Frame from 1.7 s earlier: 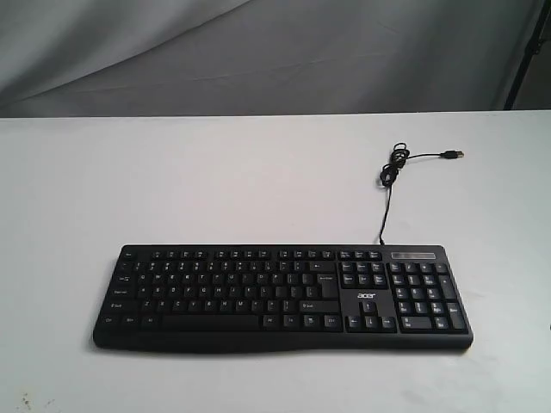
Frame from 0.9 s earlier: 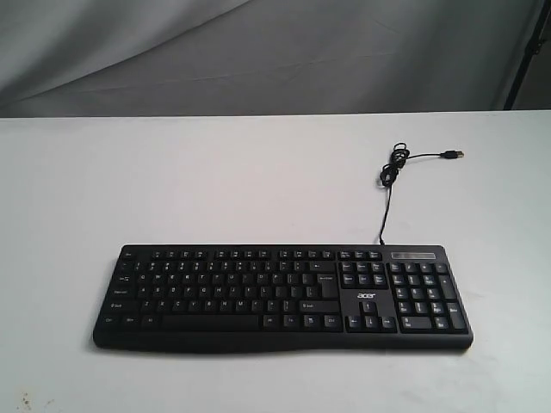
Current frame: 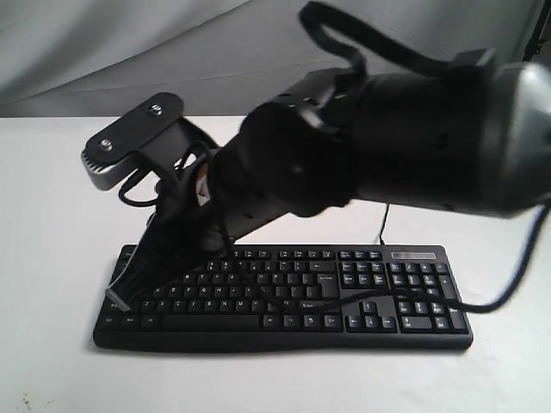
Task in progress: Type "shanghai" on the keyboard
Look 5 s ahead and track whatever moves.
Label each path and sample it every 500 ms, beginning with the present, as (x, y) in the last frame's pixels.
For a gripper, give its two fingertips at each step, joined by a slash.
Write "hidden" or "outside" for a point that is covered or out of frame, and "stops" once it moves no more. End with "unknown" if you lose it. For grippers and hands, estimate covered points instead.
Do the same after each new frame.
robot's right gripper: (160, 245)/(160, 245) (145, 273)/(145, 273) (146, 284)/(146, 284) (148, 289)/(148, 289) (152, 288)/(152, 288) (206, 278)/(206, 278) (212, 279)/(212, 279) (215, 288)/(215, 288) (214, 289)/(214, 289) (159, 281)/(159, 281) (133, 285)/(133, 285)

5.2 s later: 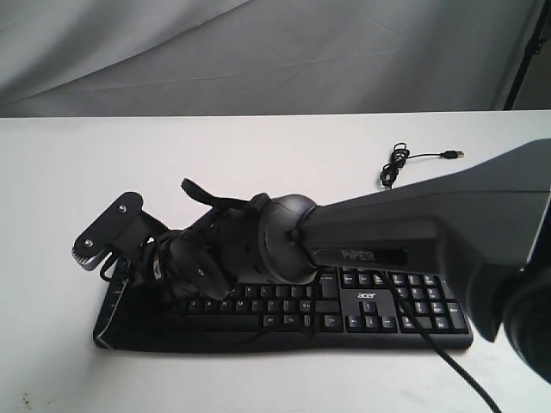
robot's right gripper: (136, 290)/(136, 290) (135, 287)/(135, 287) (139, 289)/(139, 289) (137, 281)/(137, 281) (211, 288)/(211, 288) (220, 295)/(220, 295) (220, 297)/(220, 297) (202, 270)/(202, 270) (196, 286)/(196, 286) (202, 288)/(202, 288) (201, 288)/(201, 288)

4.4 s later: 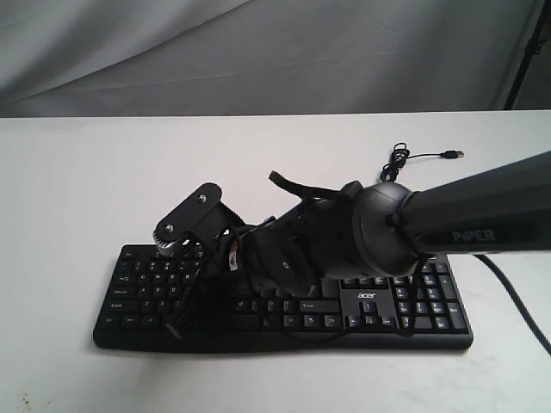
robot's right gripper: (201, 284)/(201, 284) (201, 288)/(201, 288) (200, 280)/(200, 280) (212, 283)/(212, 283) (215, 286)/(215, 286) (190, 274)/(190, 274) (129, 285)/(129, 285) (134, 291)/(134, 291) (134, 290)/(134, 290) (205, 257)/(205, 257) (251, 258)/(251, 258)

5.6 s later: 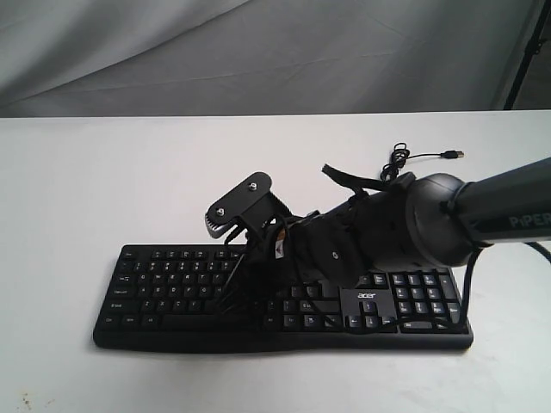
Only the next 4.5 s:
robot's right gripper: (242, 269)/(242, 269) (242, 273)/(242, 273) (244, 276)/(244, 276) (245, 222)/(245, 222) (302, 246)/(302, 246) (327, 239)/(327, 239) (547, 241)/(547, 241) outside outside outside

